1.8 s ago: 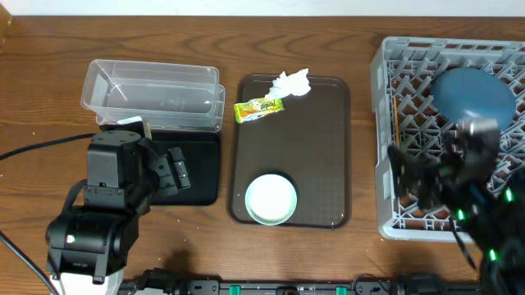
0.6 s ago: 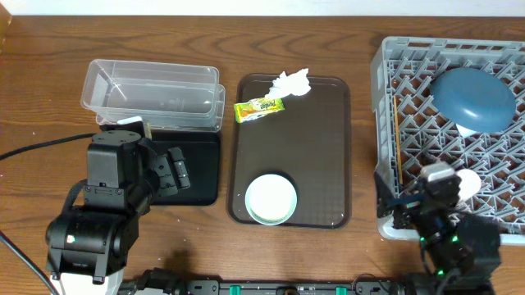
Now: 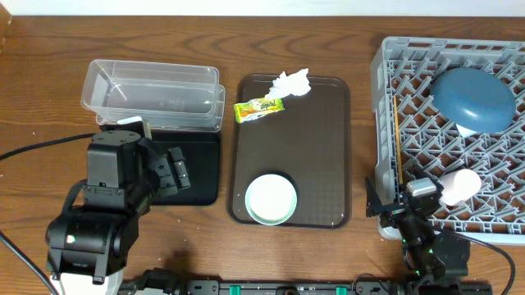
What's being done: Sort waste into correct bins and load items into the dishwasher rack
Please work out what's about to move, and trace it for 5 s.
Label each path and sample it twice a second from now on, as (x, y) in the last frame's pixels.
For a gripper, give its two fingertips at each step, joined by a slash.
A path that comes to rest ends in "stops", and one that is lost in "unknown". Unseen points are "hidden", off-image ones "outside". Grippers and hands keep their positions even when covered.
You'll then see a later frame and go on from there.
crumpled white napkin: (290, 84) (290, 84) (290, 84) (290, 84) (290, 84) (290, 84) (294, 84) (267, 106) (268, 108) (273, 109) (277, 99)
robot's left gripper: (139, 163)/(183, 154) (139, 163)/(183, 154) (148, 163)/(191, 156) (212, 133)/(249, 137) (256, 103)/(288, 116) (274, 84)/(299, 98) (281, 88)/(286, 90) (187, 58)/(188, 58) (245, 73)/(268, 84) (251, 110)/(269, 119) (270, 96)/(271, 96)

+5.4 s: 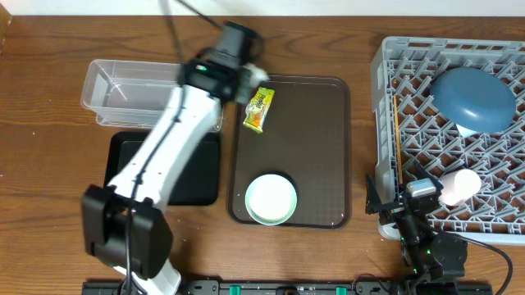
crumpled white napkin: (249, 79) (172, 97) (162, 99) (162, 99) (162, 99) (162, 99) (162, 99) (162, 99) (162, 99) (162, 99) hidden
yellow-green snack wrapper: (258, 109) (258, 109) (260, 109) (262, 112) (264, 112) (263, 113) (261, 114) (242, 109) (219, 102) (196, 96) (197, 96)
robot's left gripper: (219, 77)/(220, 77) (165, 81)/(194, 78) (231, 99)/(255, 107) (247, 112)/(268, 123) (248, 117)/(271, 124) (250, 109)/(275, 105) (254, 114)/(267, 111) (252, 105)/(253, 105) (179, 62)/(189, 60) (157, 72)/(188, 63) (206, 139)/(234, 138)

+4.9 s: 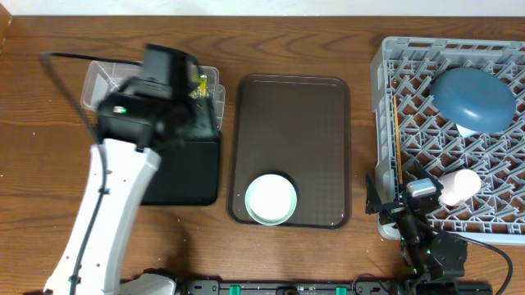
mint green bowl: (271, 199) (271, 199) (271, 199) (274, 193) (276, 189) (281, 188) (256, 167) (214, 142) (186, 142) (172, 147) (169, 148)
white rice: (271, 197) (271, 197) hidden hidden hidden (283, 190) hidden hidden (179, 161) (169, 176) (166, 175)
robot's left gripper: (188, 124)/(217, 121) (255, 189)/(278, 193) (284, 199)/(306, 207) (297, 202)/(300, 204) (297, 196)/(304, 200) (302, 207)/(305, 210) (298, 177)/(299, 177) (224, 128)/(225, 128) (195, 135)/(195, 135) (169, 138)/(169, 137) (169, 137)/(169, 137)

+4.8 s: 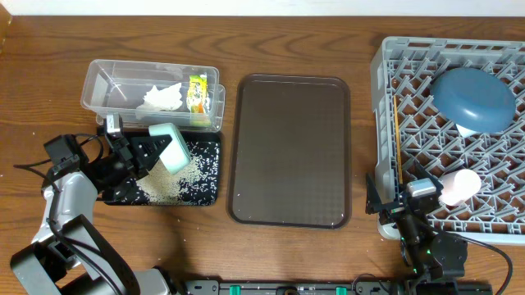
mint green bowl: (171, 147) (168, 148) (176, 143) (187, 142) (246, 120) (311, 91) (379, 86) (411, 102) (434, 123) (428, 114) (423, 105)
robot's left gripper: (169, 137)/(169, 137) (169, 142)/(169, 142) (177, 136)/(177, 136) (189, 135)/(189, 135) (250, 103)/(250, 103) (322, 91)/(322, 91) (394, 79)/(395, 79) (440, 108)/(441, 108) (450, 122)/(450, 122) (442, 125)/(443, 125) (428, 108)/(429, 108)

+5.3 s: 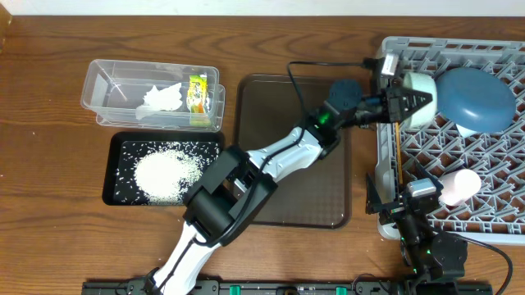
mint green bowl: (419, 100) (410, 103) (408, 106) (411, 113) (410, 117) (407, 118) (403, 119) (401, 120) stops
robot's left gripper: (434, 98)/(435, 98) (425, 105)/(426, 105) (422, 101)/(422, 101) (425, 104)/(426, 104) (421, 109)/(425, 108) (404, 100)/(419, 93) (370, 80)/(382, 69) (292, 85)/(314, 69) (148, 113)/(195, 107) (110, 148)/(162, 141) (110, 129)/(163, 122)

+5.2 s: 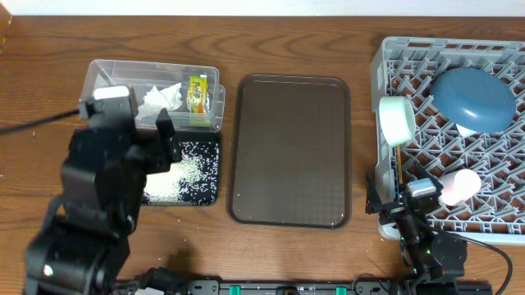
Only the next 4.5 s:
robot's left gripper: (113, 118)/(165, 113) (110, 157)/(156, 149) (129, 168)/(169, 160) (136, 170)/(174, 163) stops

